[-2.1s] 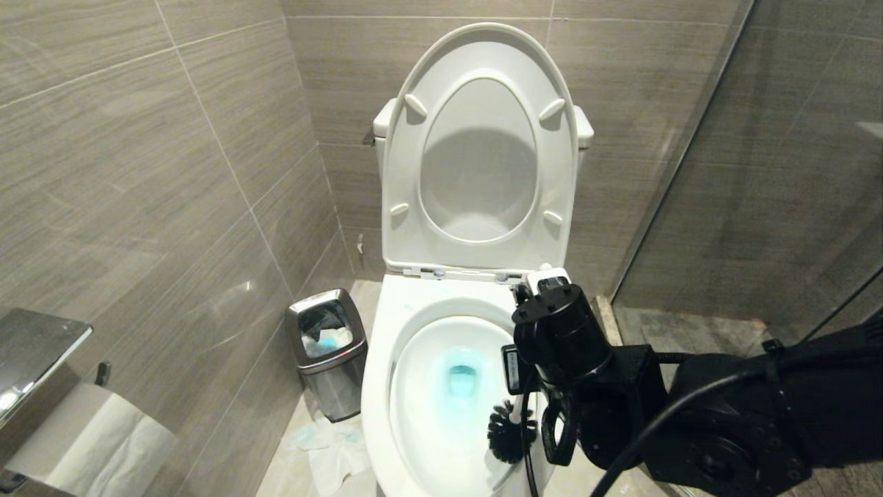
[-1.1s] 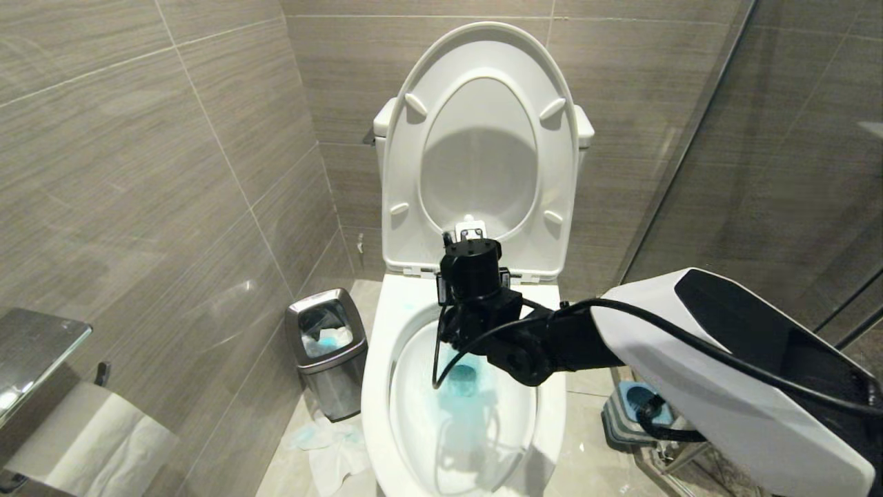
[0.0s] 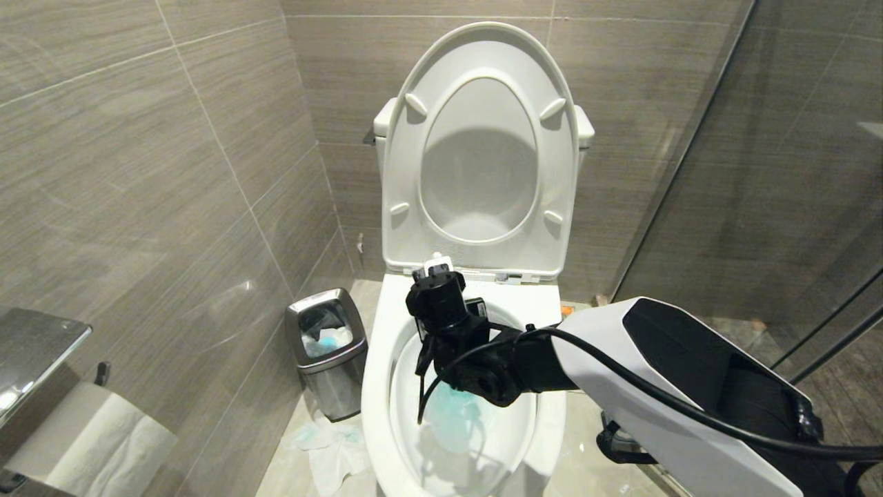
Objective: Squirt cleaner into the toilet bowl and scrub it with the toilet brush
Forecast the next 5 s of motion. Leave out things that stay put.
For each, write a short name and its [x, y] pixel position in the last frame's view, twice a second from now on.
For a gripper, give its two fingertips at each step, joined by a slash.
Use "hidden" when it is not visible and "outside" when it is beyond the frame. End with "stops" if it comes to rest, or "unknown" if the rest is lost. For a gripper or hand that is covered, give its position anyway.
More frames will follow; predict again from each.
toilet brush with white handle and black bristles: [447, 327] [448, 323] [450, 319] [449, 329] [446, 338] [461, 335] [460, 358] [435, 389] [415, 378] [416, 340] [444, 311]
robot's right gripper: [448, 300]/[455, 299] [449, 325]/[455, 323] [450, 293]/[457, 292] [450, 307]/[457, 306] [449, 309]/[456, 308] [462, 289]/[470, 288] [466, 316]/[474, 315] [430, 362]/[438, 359] [390, 337]/[398, 334] [410, 296]/[417, 294] [449, 274]/[456, 273]

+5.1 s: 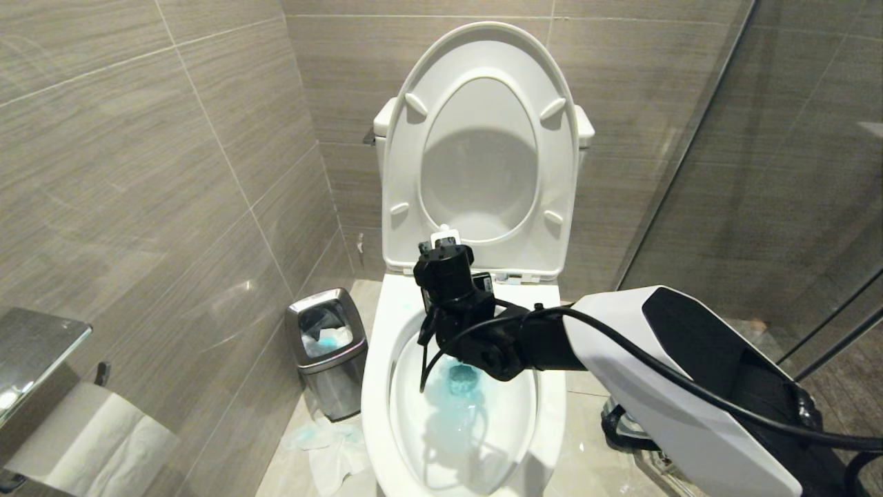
toilet brush with white handle and black bristles: [451, 304] [468, 320] [464, 344] [431, 364] [434, 334] [453, 313] [456, 320] [452, 339] [448, 344] [445, 346] [441, 346]
robot's right gripper: [455, 273]/[462, 272] [477, 286]/[483, 284] [468, 312]/[475, 310] [425, 327]/[432, 325] [425, 300]/[432, 299] [456, 280]/[462, 280] [457, 291]/[463, 290] [455, 317]/[461, 316] [455, 287]/[462, 286] [450, 288]/[457, 287] [441, 314]/[447, 314]

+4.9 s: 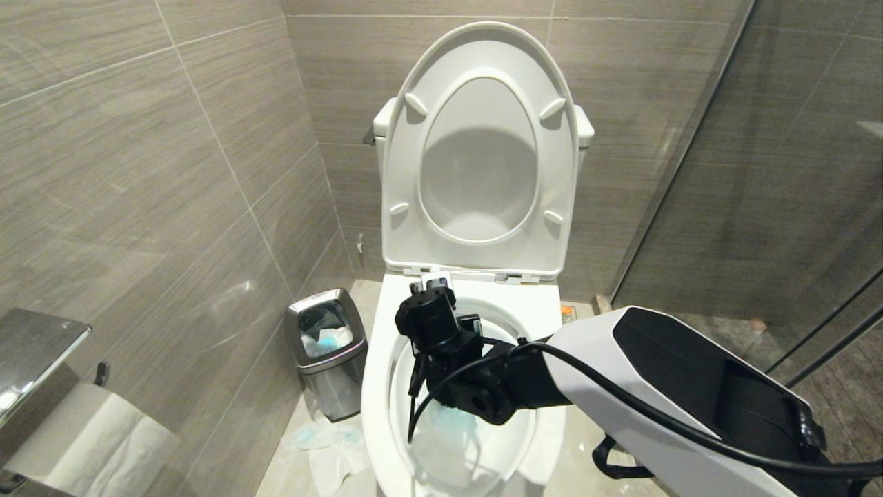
toilet brush with white handle and black bristles: [441, 348] [444, 338] [446, 338] [439, 339] [433, 327] [443, 309] [461, 300] [480, 316] [472, 347] [456, 381] [437, 378]
robot's right gripper: [442, 313]/[449, 313] [440, 302]/[447, 301] [447, 299]/[455, 298] [436, 304]/[443, 303] [423, 295]/[430, 295] [438, 280]/[445, 280] [464, 270]/[471, 270] [480, 280]/[487, 280] [491, 303]/[498, 302] [458, 334]/[465, 332] [420, 349]/[428, 347]

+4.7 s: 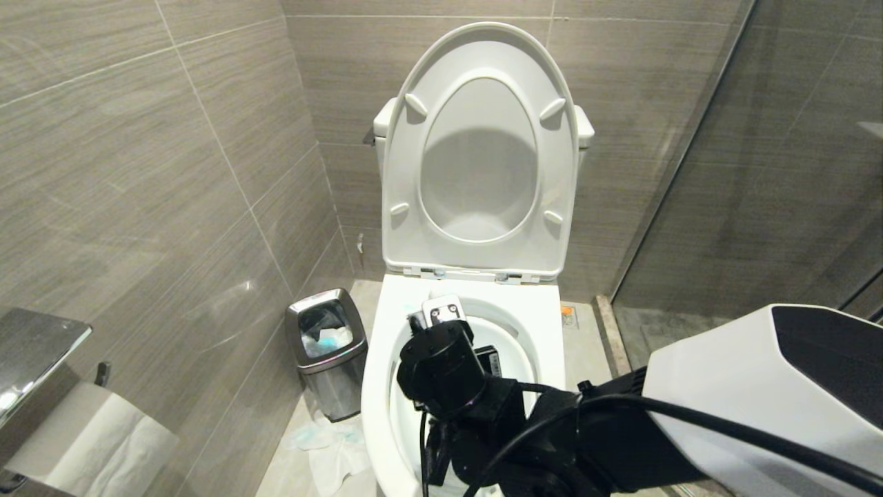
toilet brush with white handle and black bristles: [451, 392] [430, 371] [430, 338] [445, 316] [474, 306] [487, 330] [477, 345] [466, 317] [479, 286] [512, 276] [544, 266]
robot's right gripper: [442, 346]/[450, 344] [413, 336]/[421, 334] [419, 298]/[426, 297] [443, 287]/[449, 286] [476, 272]/[482, 272] [493, 290]/[499, 289] [471, 310]/[479, 309] [466, 273]/[474, 272] [463, 266]/[472, 266] [486, 275]/[495, 275] [537, 251]/[547, 251]

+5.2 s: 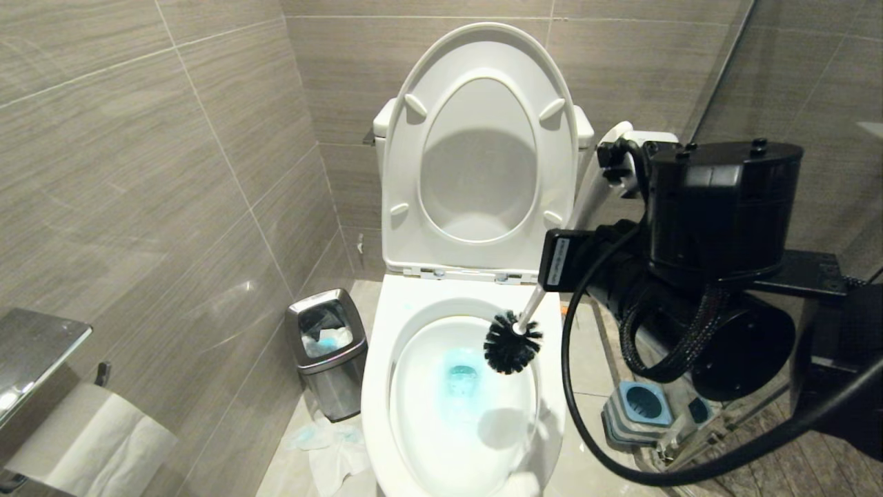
toilet brush with white handle and black bristles: [557, 262] [639, 225] [699, 243] [706, 289] [701, 317] [693, 336] [690, 342] [688, 353] [686, 359] [682, 358] [676, 360]
robot's right gripper: [561, 231]/[572, 231] [648, 195]/[658, 197] [711, 221]/[721, 223] [717, 264]/[726, 266] [712, 295]/[721, 297] [701, 309]/[709, 311] [699, 314]/[706, 315] [698, 331]/[705, 332] [696, 332]/[703, 333] [694, 329]/[701, 330] [685, 331]/[692, 332]

